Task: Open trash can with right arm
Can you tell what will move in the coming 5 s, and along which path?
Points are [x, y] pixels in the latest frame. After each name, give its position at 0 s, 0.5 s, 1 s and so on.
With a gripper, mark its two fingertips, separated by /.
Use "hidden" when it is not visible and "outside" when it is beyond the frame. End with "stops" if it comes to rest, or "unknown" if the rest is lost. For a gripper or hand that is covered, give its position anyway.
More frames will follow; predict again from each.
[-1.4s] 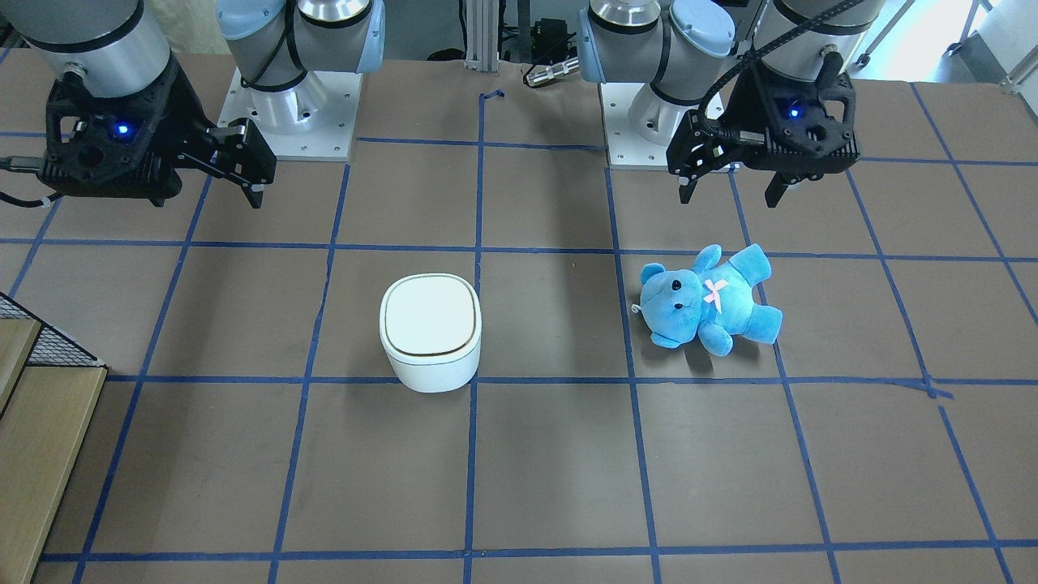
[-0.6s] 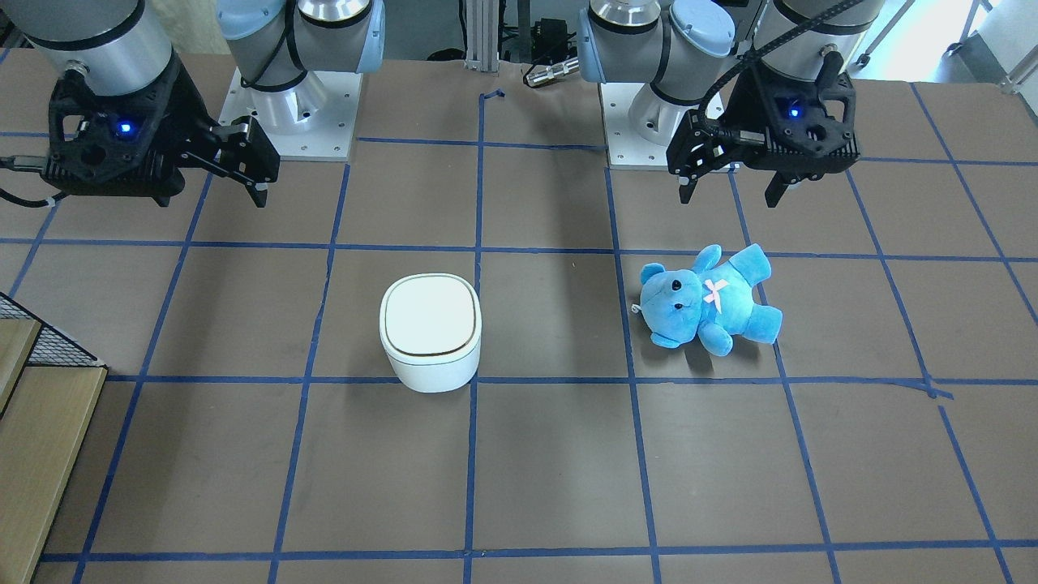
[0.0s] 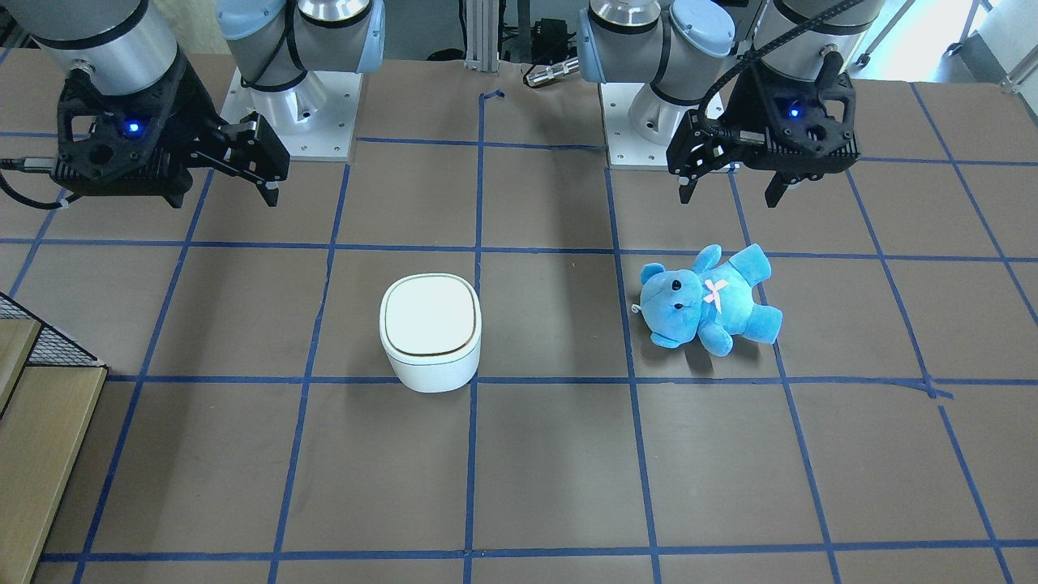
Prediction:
robot's right gripper: [270, 199]/[182, 198] [271, 199]/[184, 199] [322, 203]/[240, 200] [437, 217]/[359, 214] [459, 234]/[425, 232] [431, 242]/[431, 242] [394, 282]/[393, 282] [408, 303]/[407, 303] [435, 293]/[434, 292] [425, 293]/[425, 293] [417, 296]/[416, 296]

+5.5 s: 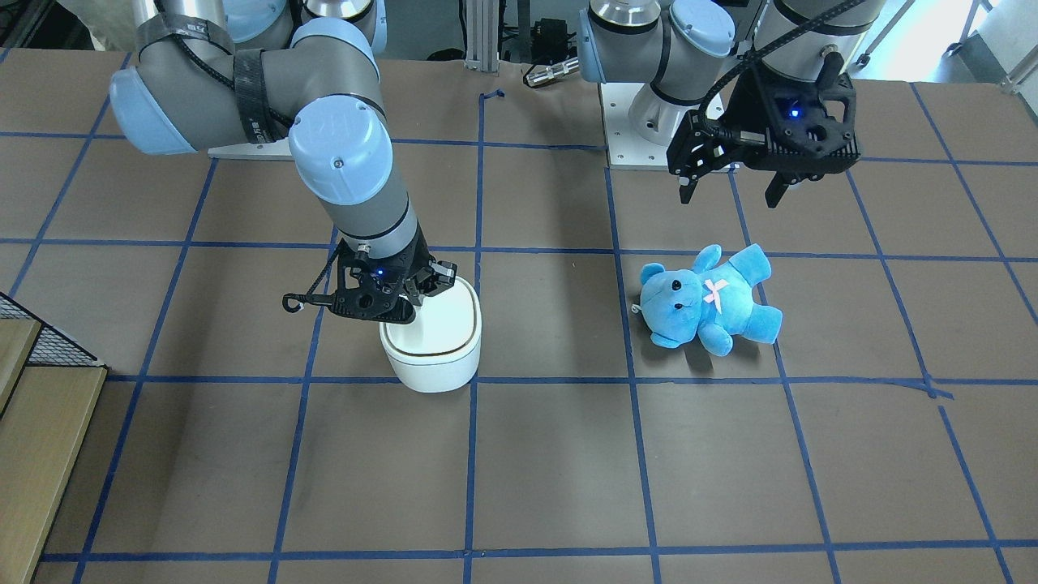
robot's right gripper: [414, 298]/[414, 298] [414, 299]/[413, 299] [413, 301]/[413, 301] [413, 296]/[412, 296] [393, 233]/[393, 233] [318, 255]/[286, 252] [241, 269]/[146, 267] [282, 255]/[193, 257] [291, 232]/[204, 231] [285, 230]/[197, 226] [282, 226]/[195, 222]

